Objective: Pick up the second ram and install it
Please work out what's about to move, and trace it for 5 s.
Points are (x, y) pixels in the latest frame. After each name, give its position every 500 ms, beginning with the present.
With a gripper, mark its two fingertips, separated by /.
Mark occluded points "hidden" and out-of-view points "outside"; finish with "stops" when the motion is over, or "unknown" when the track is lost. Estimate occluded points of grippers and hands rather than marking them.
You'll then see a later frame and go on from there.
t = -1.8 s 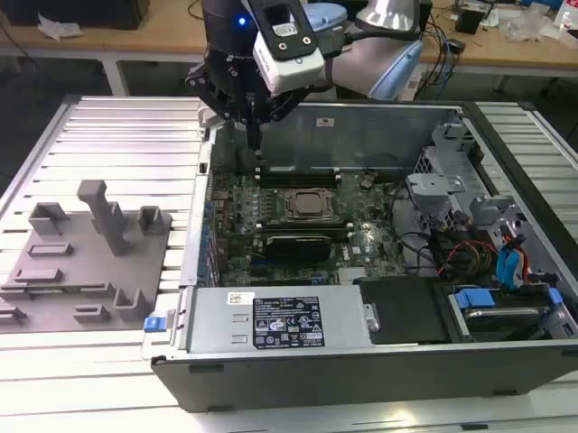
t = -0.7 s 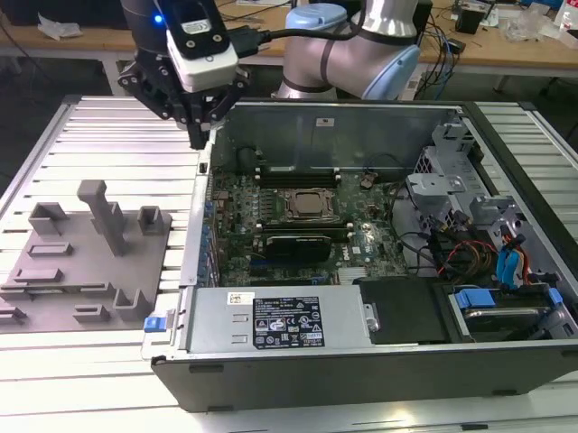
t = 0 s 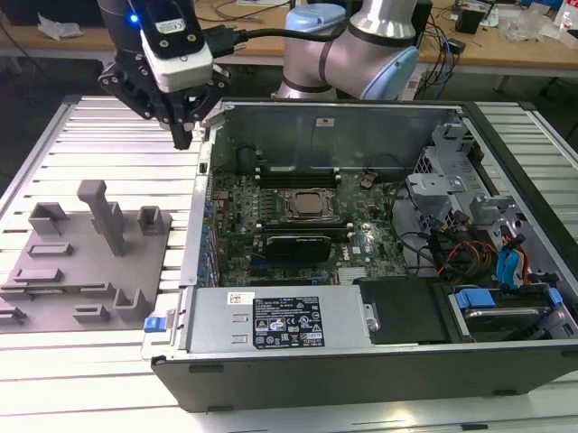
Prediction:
gripper: (176, 157)/(175, 157) (164, 157)/(163, 157) (154, 158)/(154, 158) (147, 158)/(146, 158) (141, 158)/(140, 158) (133, 158)/(133, 158) (125, 158)/(124, 158) (116, 158)/(115, 158) (110, 158)/(110, 158) (105, 159)/(104, 159) (99, 159)/(98, 159)

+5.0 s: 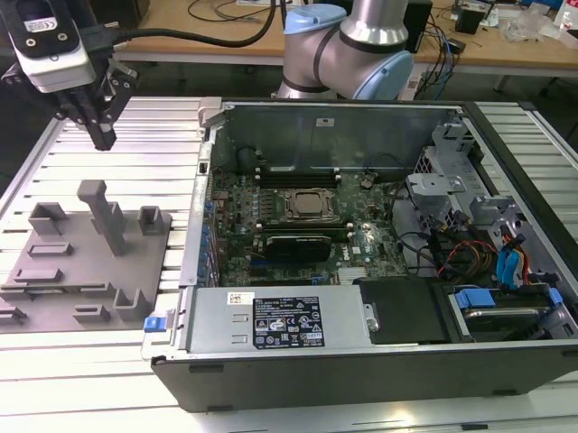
gripper: (99, 159)/(98, 159) (93, 159)/(93, 159) (81, 159)/(81, 159) (70, 160)/(70, 160) (63, 160)/(62, 160) (56, 160)/(56, 160) (50, 160)/(50, 160) (41, 160)/(40, 160) (31, 161)/(31, 161) (27, 161)/(26, 161) (20, 161)/(19, 161)

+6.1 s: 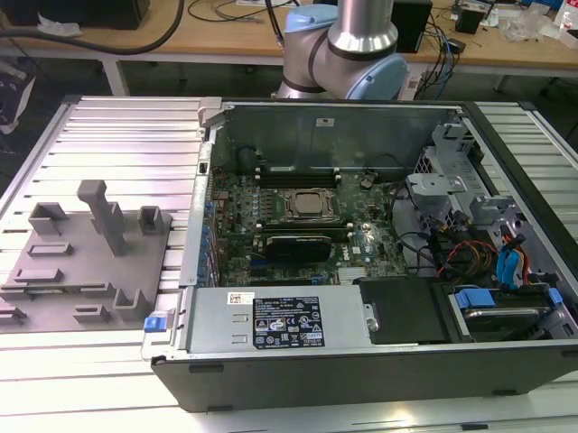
gripper: (5, 161)/(4, 161) outside outside outside outside stops

